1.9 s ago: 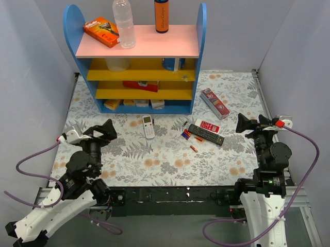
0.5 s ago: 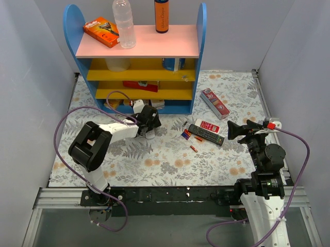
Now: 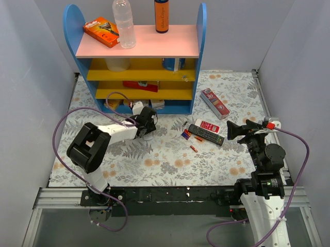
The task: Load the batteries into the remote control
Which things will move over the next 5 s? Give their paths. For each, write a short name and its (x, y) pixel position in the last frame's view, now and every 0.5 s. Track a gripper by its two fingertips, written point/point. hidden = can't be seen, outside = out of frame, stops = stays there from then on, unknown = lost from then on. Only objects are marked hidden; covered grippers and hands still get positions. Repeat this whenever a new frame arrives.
white remote control: (147, 129) (146, 132) (153, 125) (159, 124) (160, 124) (161, 124) (160, 124) (162, 122) (164, 122) (165, 126) (164, 129)
robot's left gripper: (142, 130)/(150, 127) (143, 132)/(150, 129) (151, 127)/(156, 123) (159, 125)/(161, 122) (160, 125)/(162, 123) (161, 126)/(163, 124) (160, 127)/(162, 125) (153, 123)/(160, 121) (153, 122)/(162, 120) (157, 126)/(166, 123) (159, 126)/(169, 124)
robot's right gripper: (228, 120)/(245, 120) (208, 128)/(220, 124) (177, 145)/(181, 139) (165, 146)/(167, 144) (160, 141)/(160, 138) (157, 139)/(156, 138) (157, 140)/(156, 140) (159, 143)/(158, 139) (157, 139)/(160, 134) (160, 143)/(165, 138) (159, 145)/(164, 139)

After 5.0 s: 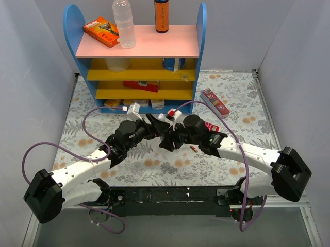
white remote control: (163, 129) (159, 134) (159, 138) (156, 140) (154, 140) stops
white battery cover: hidden (161, 140) (162, 143) (157, 147) (155, 148) stops
robot's left gripper: (159, 126)/(168, 123) (157, 125)/(159, 124) (157, 129)/(159, 128) (157, 130)/(158, 130) (155, 132)/(157, 131) (154, 131)/(156, 131) (154, 131)/(156, 130) (154, 131)/(156, 130) stops
robot's right gripper: (159, 145)/(164, 139) (161, 148)/(166, 143) (162, 148)/(170, 134) (167, 154)/(170, 135) (162, 153)/(163, 138) (159, 154)/(159, 145) (157, 152)/(157, 146) (158, 153)/(158, 147) (157, 152)/(157, 147) (158, 148)/(158, 148) (159, 147)/(159, 147)

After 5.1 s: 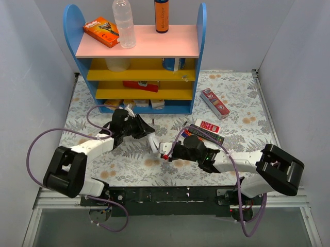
white remote control: (152, 139) (153, 136) (149, 132) (146, 138) (144, 142) (142, 142) (142, 142) (143, 140) (145, 138) stops
white battery cover: (155, 146) (160, 146) hidden (177, 142) (177, 142) (177, 142) (177, 142) (177, 142) hidden hidden hidden
red-orange battery: hidden hidden hidden (194, 149) (194, 149) (194, 149) (193, 149) (184, 147) (164, 142) (156, 144) (152, 143)
robot's left gripper: (152, 132)/(154, 130) (152, 130)/(154, 128) (146, 121)/(149, 120) (147, 127)/(149, 127) (146, 133)/(148, 133) (144, 132)/(146, 133) (144, 133)/(146, 133) (144, 130)/(146, 131) (144, 129)/(146, 129) stops
robot's right gripper: (160, 147)/(160, 147) (164, 145)/(164, 145) (167, 148)/(177, 134) (183, 145)/(195, 137) (191, 147)/(197, 144) (190, 146)/(193, 145) (190, 147)/(191, 146) (183, 141)/(183, 141) (162, 136)/(162, 136) (152, 137)/(152, 137) (150, 137)/(150, 137)

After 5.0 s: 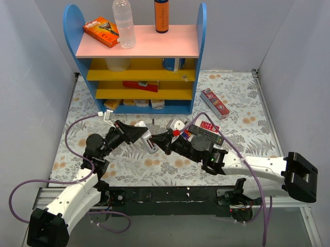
robot's right gripper: (150, 137)/(150, 137) (149, 137)/(149, 137) (149, 138)/(149, 138) (148, 139)/(148, 139) (148, 140)/(149, 139) (148, 139)/(149, 138) (148, 140)/(149, 138) (147, 140)/(150, 138) (148, 140)/(154, 134) (149, 142)/(156, 131) (156, 147)/(160, 133)

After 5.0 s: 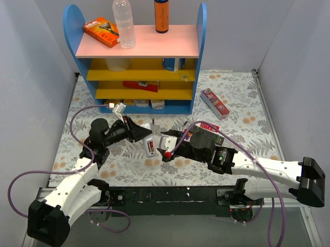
red-orange battery: (151, 147) (150, 147) (151, 148) (151, 148) hidden (152, 147) (152, 144) (149, 145) (145, 145) stops
robot's left gripper: (150, 130)/(151, 131) (150, 131)/(152, 132) (151, 132)/(152, 133) (151, 132)/(153, 133) (152, 132)/(153, 133) (152, 131)/(153, 132) (151, 128)/(152, 130) (148, 127)/(150, 127) (142, 129)/(145, 130) stops
robot's right gripper: (156, 148)/(160, 133) (152, 145)/(152, 141) (151, 145)/(151, 141) (149, 146)/(149, 144) (148, 144)/(148, 144) (149, 143)/(149, 143) (152, 149)/(152, 149) (160, 149)/(161, 139) (187, 144)/(195, 138) (196, 140)/(200, 138) (198, 140)/(202, 138)

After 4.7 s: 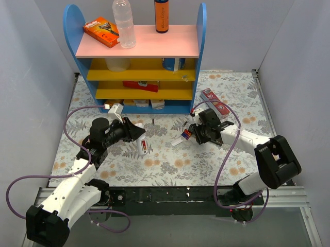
white remote control: (142, 139) (143, 140) (146, 142) (147, 143) (147, 142) (146, 139) stops
red-orange battery: (144, 146) (146, 146) (149, 149) (151, 149) (152, 147) (151, 143) (151, 143) hidden hidden hidden hidden
red-orange battery: hidden (198, 138) (197, 138) (174, 136) (159, 137) (148, 141) (148, 141) hidden hidden hidden hidden
robot's left gripper: (142, 130)/(145, 130) (143, 130)/(145, 130) (147, 133)/(149, 133) (147, 134)/(148, 134) (143, 132)/(143, 131) stops
robot's right gripper: (197, 140)/(201, 138) (198, 141)/(201, 140) (200, 141)/(200, 141) (180, 137)/(180, 137) (157, 142)/(157, 142) (154, 145)/(154, 145) (155, 145)/(155, 145) (156, 145)/(156, 145) (155, 145)/(155, 145) (154, 145)/(155, 144) (153, 147)/(155, 143)

